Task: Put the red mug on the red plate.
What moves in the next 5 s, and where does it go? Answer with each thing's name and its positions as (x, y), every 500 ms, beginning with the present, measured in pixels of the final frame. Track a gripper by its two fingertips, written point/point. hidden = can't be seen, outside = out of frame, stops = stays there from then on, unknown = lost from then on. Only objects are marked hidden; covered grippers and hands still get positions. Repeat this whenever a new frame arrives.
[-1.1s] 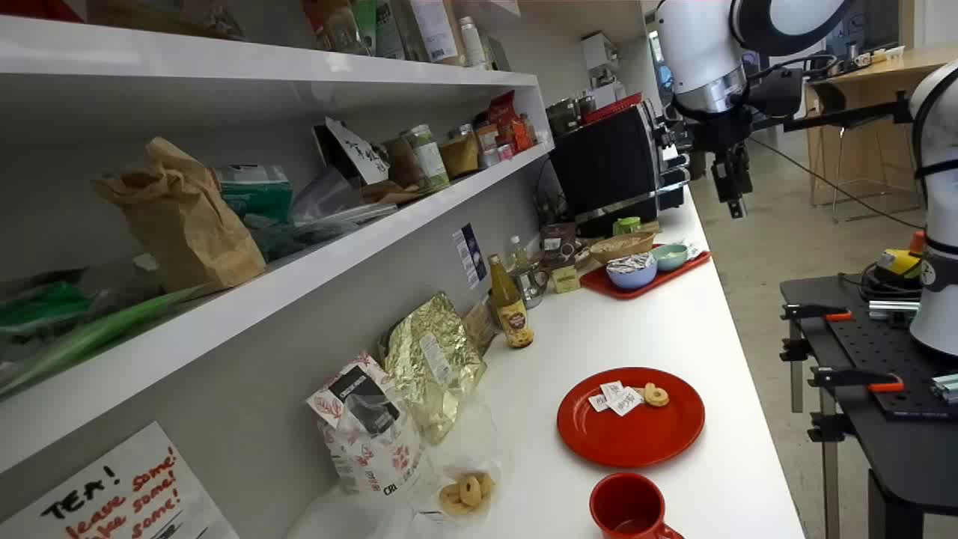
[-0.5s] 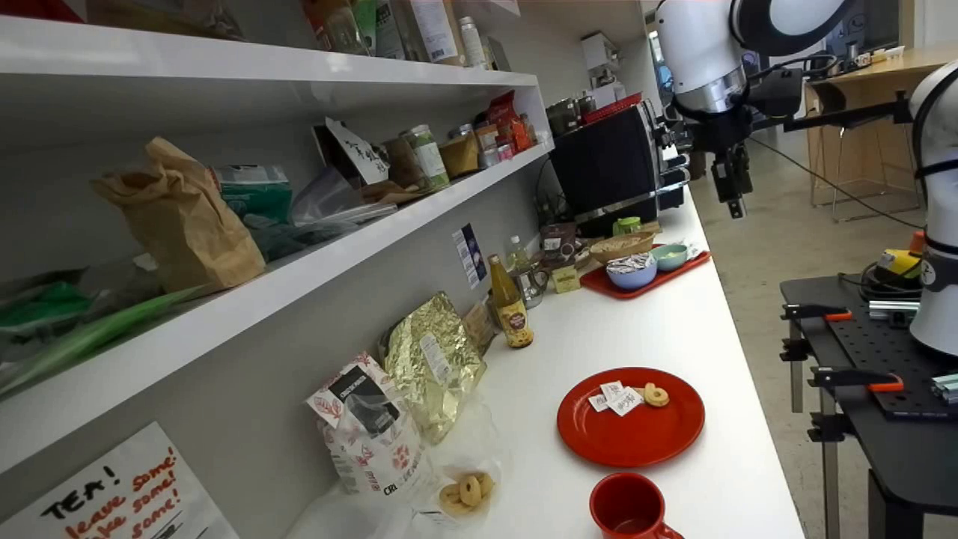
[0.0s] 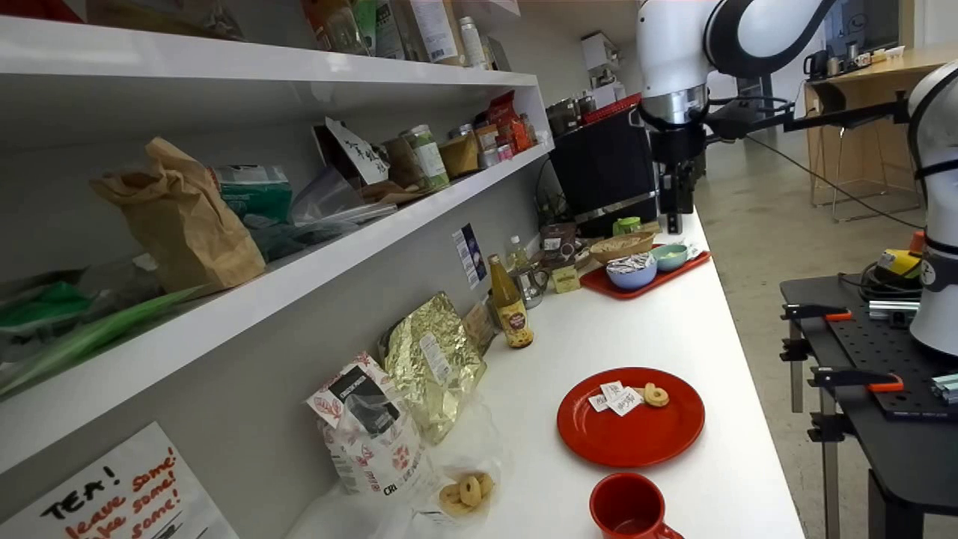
red mug: (632, 515) (632, 515) (632, 515) (632, 515) (632, 515) (632, 515) (632, 515) (632, 515) (633, 512) (621, 489) (584, 440)
gripper: (684, 214)/(673, 234) (647, 279)/(643, 301) (631, 345)/(639, 377) (639, 418)/(664, 467) (637, 452)/(661, 512) (612, 442)/(626, 501) (613, 445)/(623, 503) (621, 451)/(632, 509) (626, 463)/(631, 490) (621, 466)/(622, 469) (579, 414)/(579, 417)

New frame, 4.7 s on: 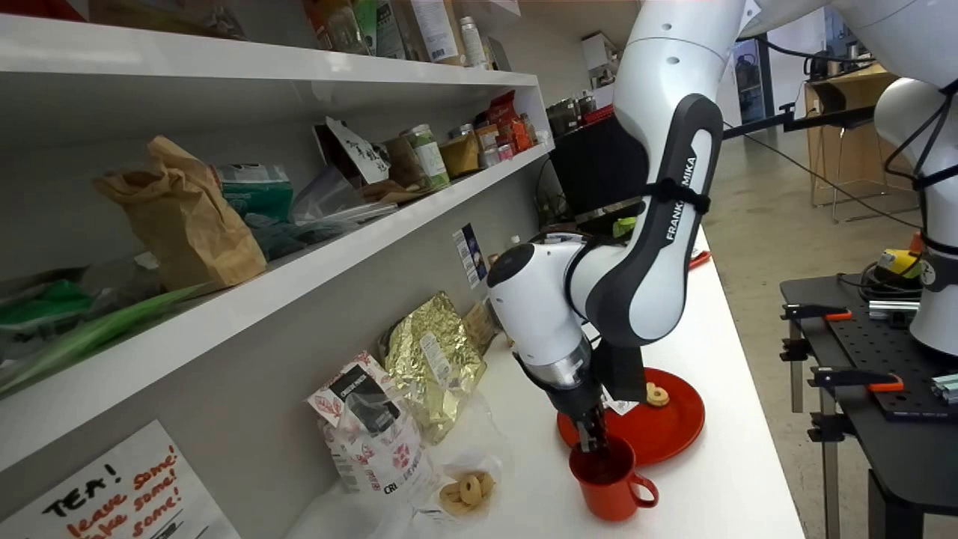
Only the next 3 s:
red mug: (609, 478) (568, 410) (594, 388) (610, 390) (615, 398) (625, 412) (635, 420)
gripper: (606, 450)/(606, 453) (569, 387)/(568, 390) (598, 368)/(598, 370) (619, 370)/(618, 373) (618, 378)/(617, 380) (626, 391)/(625, 393) (641, 400)/(640, 405)

